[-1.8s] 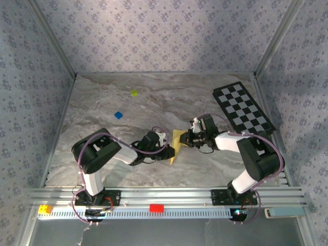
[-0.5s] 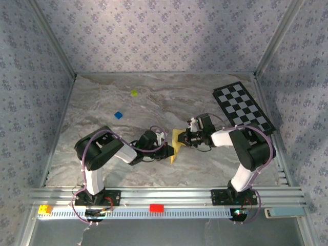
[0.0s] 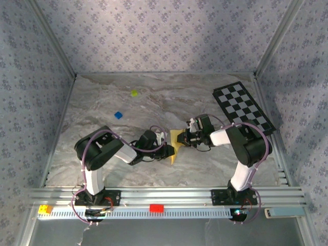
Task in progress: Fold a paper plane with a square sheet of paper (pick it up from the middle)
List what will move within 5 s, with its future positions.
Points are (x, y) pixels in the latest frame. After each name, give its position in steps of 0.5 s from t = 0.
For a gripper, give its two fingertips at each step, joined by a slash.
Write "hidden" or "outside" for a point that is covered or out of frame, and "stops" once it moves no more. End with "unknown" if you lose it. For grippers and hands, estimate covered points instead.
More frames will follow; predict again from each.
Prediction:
robot's left gripper: (176, 153)/(176, 153) (176, 154)/(176, 154) (175, 155)/(175, 155) (174, 158)/(174, 158) (174, 159)/(175, 159) (174, 161)/(174, 161) (173, 163)/(173, 163) (172, 164)/(172, 164) (166, 167)/(168, 167) (176, 150)/(177, 150) (179, 151)/(179, 151)

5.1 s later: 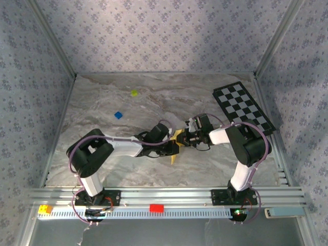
robot's left gripper: (179, 151)/(179, 151) (177, 156)/(177, 156) (175, 162)/(175, 162) (171, 169)/(171, 169) (170, 153)/(170, 153) (175, 151)/(176, 151) (174, 152)/(174, 152) stops
robot's right gripper: (175, 142)/(175, 142) (175, 142)/(175, 142) (174, 143)/(175, 143) (174, 143)/(174, 143) (174, 143)/(174, 143) (174, 143)/(174, 143) (176, 141)/(177, 141) (176, 139)/(177, 139) (177, 143)/(177, 143) (180, 136)/(180, 136) (187, 128)/(187, 128)

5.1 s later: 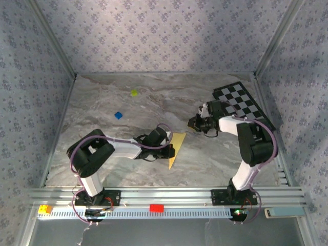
robot's left gripper: (174, 155)/(174, 155) (173, 156)/(173, 156) (175, 149)/(176, 149) (180, 150)/(180, 150) (177, 153)/(177, 153) (172, 159)/(173, 159) (172, 161)/(172, 161) (171, 163)/(171, 163) (170, 162)/(170, 162) (175, 154)/(176, 154) (171, 159)/(173, 159)
robot's right gripper: (187, 125)/(188, 126) (179, 138)/(179, 138) (180, 140)/(180, 140) (180, 140)/(180, 140) (180, 140)/(180, 140) (181, 140)/(181, 140) (181, 140)/(181, 140) (182, 137)/(183, 138) (178, 144)/(178, 144) stops

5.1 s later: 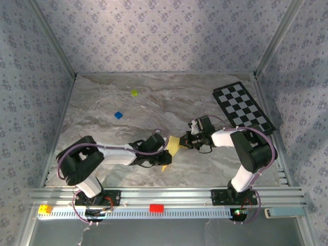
robot's left gripper: (170, 161)/(171, 161) (168, 163)/(168, 163) (171, 157)/(171, 157) (172, 159)/(172, 159) (173, 158)/(173, 158) (175, 156)/(176, 156) (171, 148)/(174, 147) (162, 148)/(164, 148) (166, 151)/(168, 150) (166, 151)/(169, 151) (168, 152)/(173, 151)
robot's right gripper: (179, 144)/(179, 144) (179, 144)/(179, 144) (180, 144)/(180, 144) (180, 144)/(180, 144) (180, 137)/(182, 138) (192, 140)/(194, 141) (187, 141)/(189, 143) (182, 143)/(184, 144) (181, 144)/(184, 145) stops

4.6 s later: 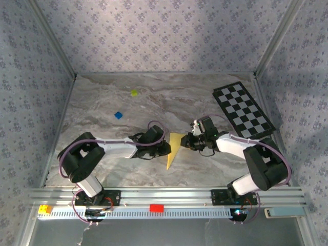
yellow folded paper: (175, 146) (175, 146) (175, 146) (175, 147) (174, 148) (170, 147) (163, 146) (159, 148) stops
robot's left gripper: (167, 151)/(170, 151) (168, 152)/(173, 151) (168, 154)/(173, 152) (172, 153)/(175, 152) (172, 154)/(176, 153) (173, 152)/(173, 152) (164, 147)/(164, 147) (157, 152)/(158, 152) (157, 152)/(158, 152) stops

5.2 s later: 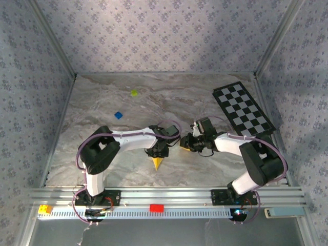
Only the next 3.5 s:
yellow folded paper: (158, 150) (159, 146) (160, 143) (161, 142) stops
robot's left gripper: (156, 154)/(159, 154) (157, 152)/(161, 152) (158, 149)/(162, 149) (158, 148)/(165, 148) (157, 148)/(165, 148) (157, 142)/(168, 141) (116, 128)/(135, 124) (88, 123)/(106, 119)
robot's right gripper: (180, 145)/(182, 147) (181, 143)/(184, 144) (183, 143)/(185, 144) (183, 142)/(186, 144) (189, 138)/(192, 139) (201, 131)/(210, 133) (221, 120)/(241, 124) (220, 118)/(236, 119)

